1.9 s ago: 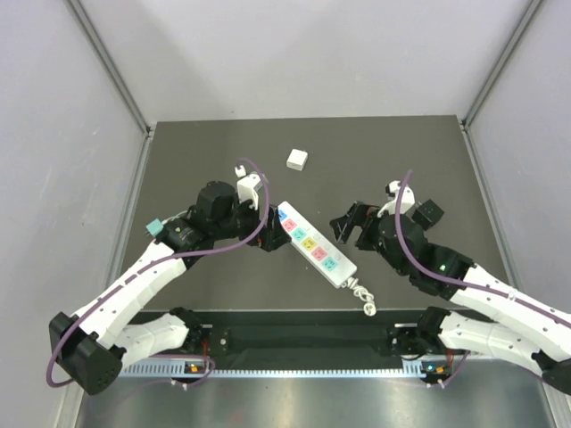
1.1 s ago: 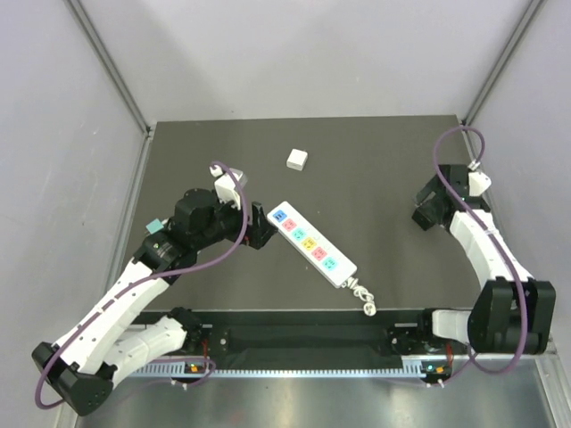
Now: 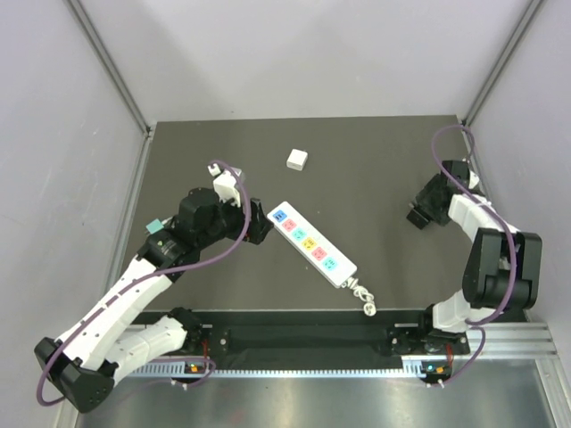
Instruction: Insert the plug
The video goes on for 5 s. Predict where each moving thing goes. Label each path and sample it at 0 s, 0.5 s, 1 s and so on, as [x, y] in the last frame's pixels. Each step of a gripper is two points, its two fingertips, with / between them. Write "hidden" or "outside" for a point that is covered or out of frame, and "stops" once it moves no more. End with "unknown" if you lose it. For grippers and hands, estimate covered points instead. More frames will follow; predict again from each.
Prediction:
black cube plug adapter: [423, 214] [370, 213] [333, 213] [320, 215] [317, 214] [319, 215] [329, 215] [338, 215] [340, 213] stops
robot's left gripper: [246, 216]/[273, 224] [280, 239]/[301, 241] [300, 223]/[320, 229] [304, 218]/[325, 224] [309, 216]/[322, 220] [312, 220]/[326, 222] [319, 221]/[330, 219] [327, 222]/[336, 216] [331, 226]/[337, 216] stops
robot's right gripper: [417, 205]/[431, 217] [365, 210]/[380, 216] [329, 210]/[341, 216] [316, 211]/[326, 217] [316, 209]/[326, 218] [319, 210]/[336, 216] [340, 224]/[361, 210] [329, 235]/[348, 208] [324, 230]/[341, 206] [325, 224]/[340, 202] [328, 223]/[343, 201]

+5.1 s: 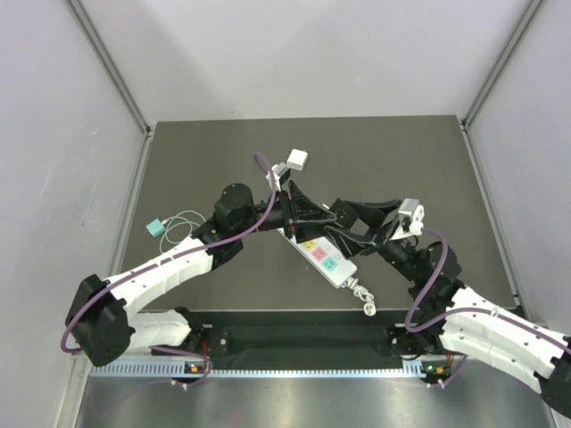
black cube plug adapter: [343, 216] [342, 213] [357, 197] [339, 230] [344, 234] [353, 240] [338, 245] [334, 234] [339, 247] [342, 261] [343, 265]
robot's left gripper: [333, 229]/[336, 217] [330, 229]/[337, 215] [282, 211]/[298, 198] [242, 219]/[265, 209] [234, 217]/[259, 210] [219, 219]/[247, 212] [219, 220]/[246, 213] [217, 219]/[245, 212] [216, 221]/[241, 211] [219, 227]/[244, 216] [219, 225]/[244, 214]
robot's right gripper: [327, 224]/[343, 202] [330, 216]/[342, 203] [349, 190]/[361, 192] [328, 225]/[332, 235] [332, 228]/[342, 236] [347, 231]/[363, 242] [324, 222]/[341, 219] [331, 238]/[330, 220] [337, 257]/[328, 239] [337, 267]/[325, 251] [341, 267]/[328, 252]

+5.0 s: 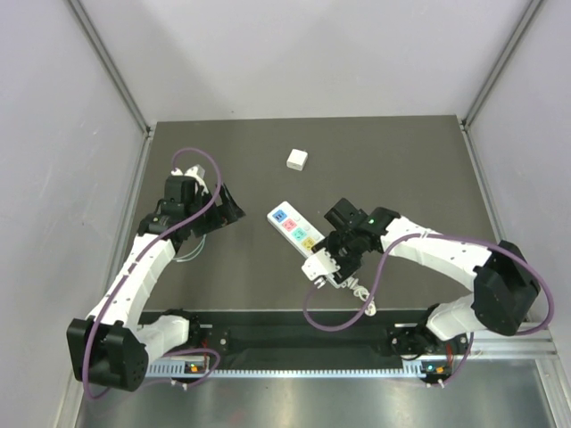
black cube plug adapter: [344, 265] [338, 269] [337, 269] [336, 267] [336, 268] [333, 268] [329, 268] [331, 268] [331, 260] stops
robot's right gripper: [341, 267]/[328, 252] [336, 270]/[322, 256] [336, 268]/[322, 255] [335, 261]/[321, 249] [340, 268]/[326, 256] [337, 270]/[322, 258] [334, 272]/[319, 260] [331, 275]/[317, 262] [329, 273]/[316, 258] [334, 270]/[314, 245] [327, 266]/[311, 236]

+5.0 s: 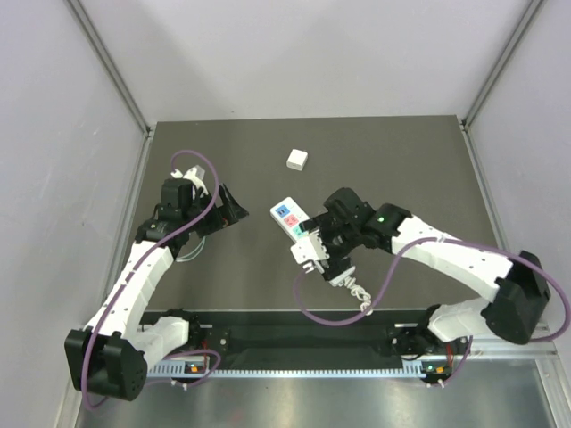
robot's left gripper: [224, 224]/[247, 213] [248, 223]/[268, 221] [307, 228]/[331, 245] [321, 239]/[341, 259] [325, 242]/[340, 257] [321, 247]/[337, 261] [326, 245]/[343, 258] [322, 249]/[343, 264] [335, 241]/[347, 250] [332, 252]/[332, 252] [318, 231]/[338, 241]
robot's right gripper: [325, 265]/[310, 235] [318, 228]/[343, 206] [407, 188]/[439, 200] [414, 190]/[444, 203] [412, 189]/[441, 201] [412, 189]/[442, 201] [414, 189]/[444, 201] [415, 189]/[445, 200] [416, 188]/[447, 198] [416, 188]/[447, 198] [411, 193]/[441, 201]

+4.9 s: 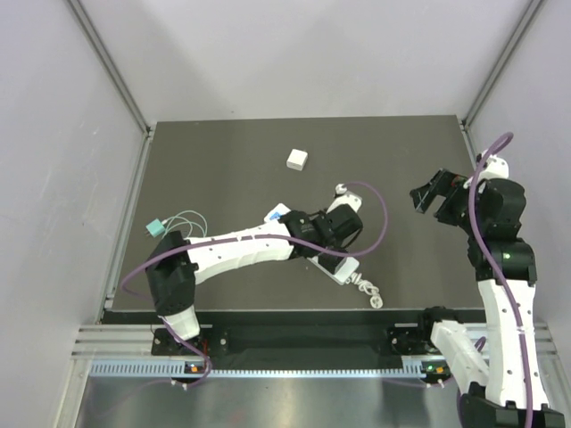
teal charger with cable: [155, 228] [155, 228] [155, 228] [155, 228] [155, 228] [155, 227] [167, 217] hidden hidden hidden hidden
robot's left gripper: [324, 242]/[332, 246] [275, 195]/[307, 200] [175, 208]/[197, 190] [146, 225]/[157, 201] [151, 228]/[152, 207] [160, 235]/[160, 215] [162, 229]/[165, 217] [237, 210]/[251, 207] [290, 230]/[303, 237] [299, 239]/[310, 248] [295, 238]/[312, 252]
robot's right gripper: [413, 192]/[444, 200] [395, 206]/[419, 216] [384, 212]/[404, 221] [379, 216]/[401, 222] [371, 221]/[395, 225] [372, 223]/[396, 226] [371, 222]/[395, 225] [370, 211]/[393, 217] [343, 203]/[357, 208] [311, 225]/[320, 228] [298, 236]/[302, 237]

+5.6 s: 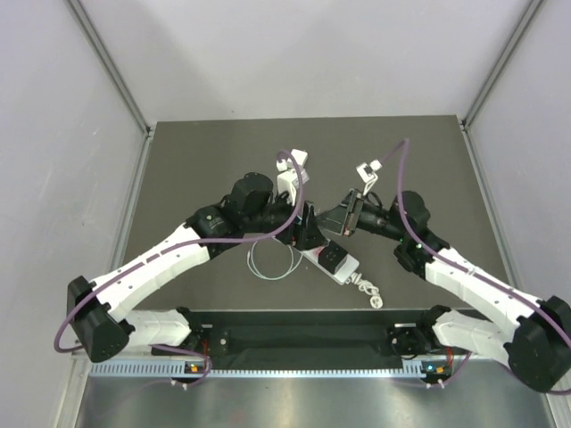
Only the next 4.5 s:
teal charger with cable: hidden [327, 214] [338, 213] [335, 212] [324, 213] [269, 208] [275, 211] [271, 214] [271, 223] [280, 228]
robot's left gripper: [310, 232]/[328, 242] [322, 216]/[332, 220] [330, 215]/[335, 218] [336, 215]/[339, 216] [315, 218]/[321, 219] [256, 214]/[266, 215] [271, 215]/[278, 212] [268, 221]/[275, 216] [264, 231]/[270, 224] [287, 235]/[292, 229]
robot's right gripper: [308, 219]/[310, 219] [329, 213]/[329, 212] [339, 209]/[338, 207] [340, 206]/[340, 205] [347, 214]/[350, 209] [359, 212]/[373, 212] [379, 212]/[402, 220] [377, 217]/[401, 230] [380, 220]/[407, 234] [381, 222]/[409, 235]

